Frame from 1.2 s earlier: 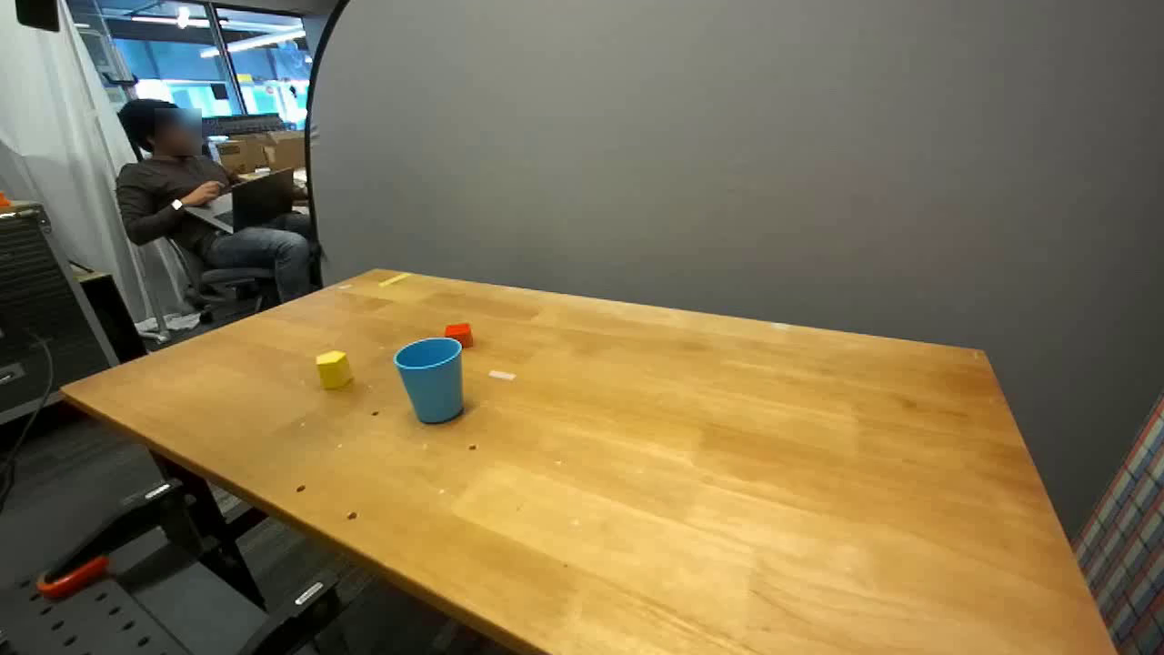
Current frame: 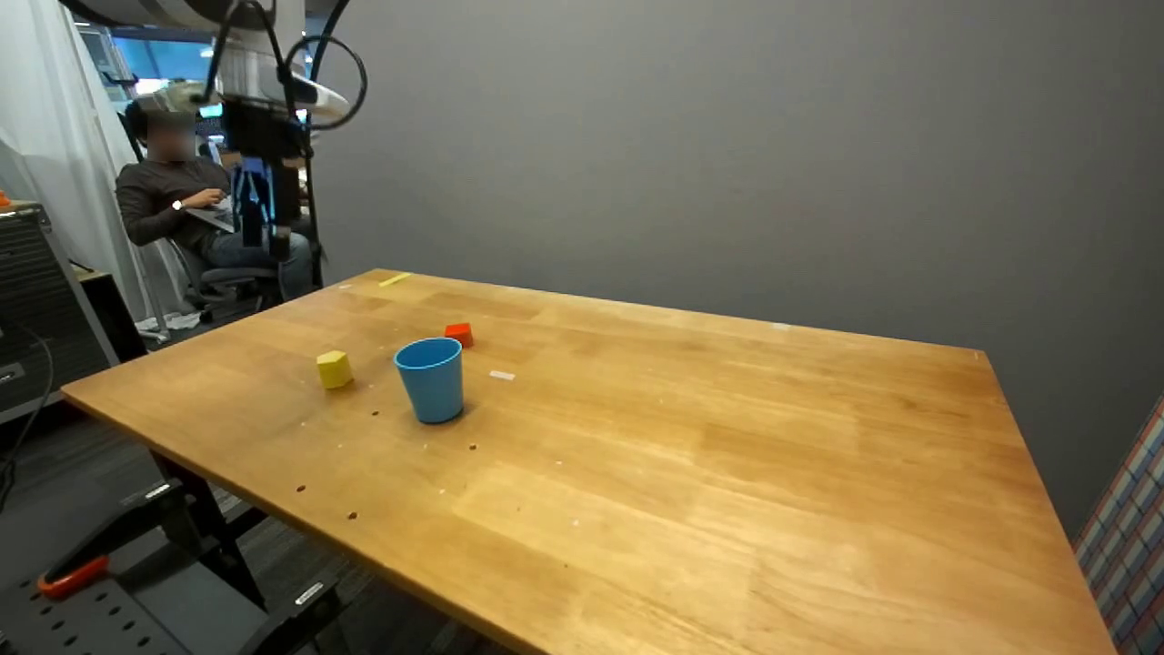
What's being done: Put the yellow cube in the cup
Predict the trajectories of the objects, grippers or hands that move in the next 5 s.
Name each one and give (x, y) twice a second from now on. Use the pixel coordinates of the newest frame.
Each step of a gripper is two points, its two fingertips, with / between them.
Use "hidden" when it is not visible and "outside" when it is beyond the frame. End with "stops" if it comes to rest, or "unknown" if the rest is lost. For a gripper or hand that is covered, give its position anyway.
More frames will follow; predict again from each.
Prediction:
yellow cube: (333, 369) (334, 370) (334, 371) (335, 371) (350, 367) (375, 354) (391, 286) (404, 285) (417, 296) hidden hidden
gripper: (281, 257)/(255, 248) (311, 327)/(286, 314) (321, 374)/(293, 366) (328, 372)/(297, 366) (346, 372)/(329, 371) (369, 361)/(356, 361) (383, 288)/(377, 288) (373, 289)/(375, 288) (398, 301)/(404, 298) (395, 314)/(402, 309) (385, 304)/(395, 294)

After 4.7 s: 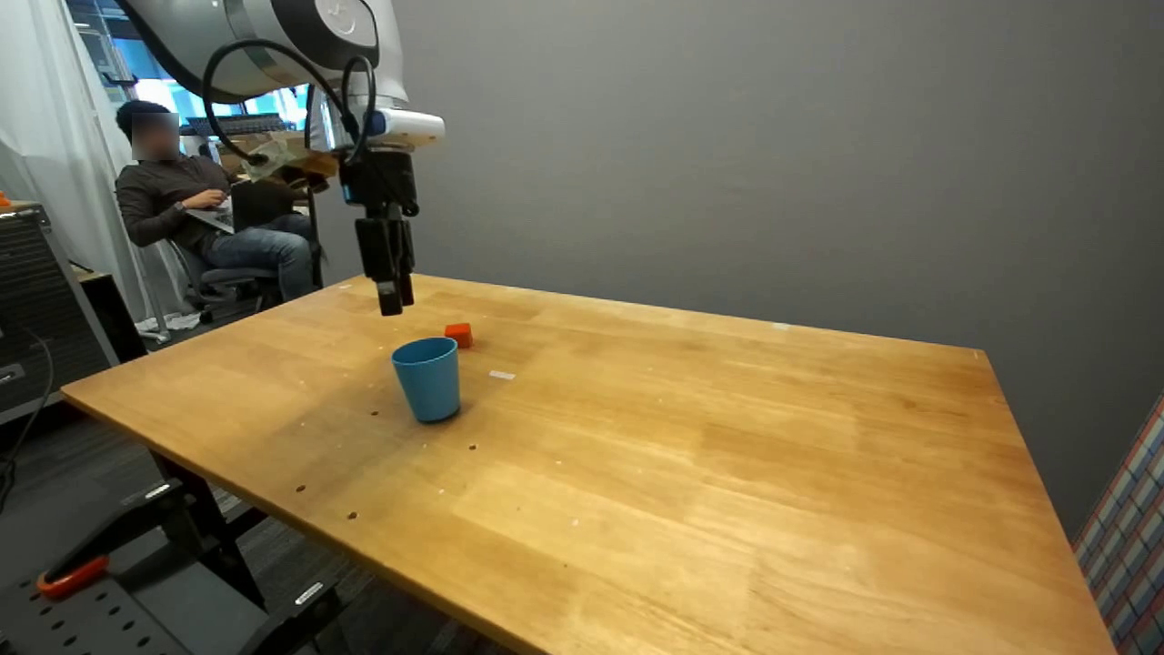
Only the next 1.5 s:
gripper: (395, 314)/(406, 306) (352, 283)/(353, 273) (257, 201)/(235, 207) unknown

